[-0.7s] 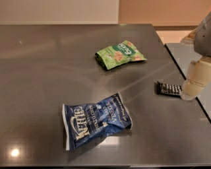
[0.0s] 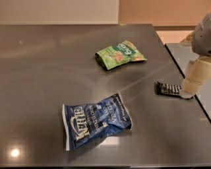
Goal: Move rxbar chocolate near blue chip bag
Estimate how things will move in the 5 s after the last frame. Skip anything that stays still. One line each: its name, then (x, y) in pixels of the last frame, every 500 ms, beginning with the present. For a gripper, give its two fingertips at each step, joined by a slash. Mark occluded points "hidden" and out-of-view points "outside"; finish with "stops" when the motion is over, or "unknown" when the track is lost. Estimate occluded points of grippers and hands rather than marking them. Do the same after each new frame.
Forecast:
black chocolate RXBAR: (174, 90) (174, 90) (174, 90) (174, 90) (174, 90) (174, 90) (175, 91) (175, 92) (171, 91) (163, 92) (153, 99)
robot gripper: (180, 44)/(183, 96) (180, 50)/(183, 97) (178, 57)/(182, 100) (175, 64)/(181, 105) (172, 71)/(179, 109) (170, 74)/(177, 108) (168, 81)/(172, 102) (167, 86)/(170, 98) (163, 85)/(166, 96) (155, 86)/(158, 96) (146, 92)/(148, 99)

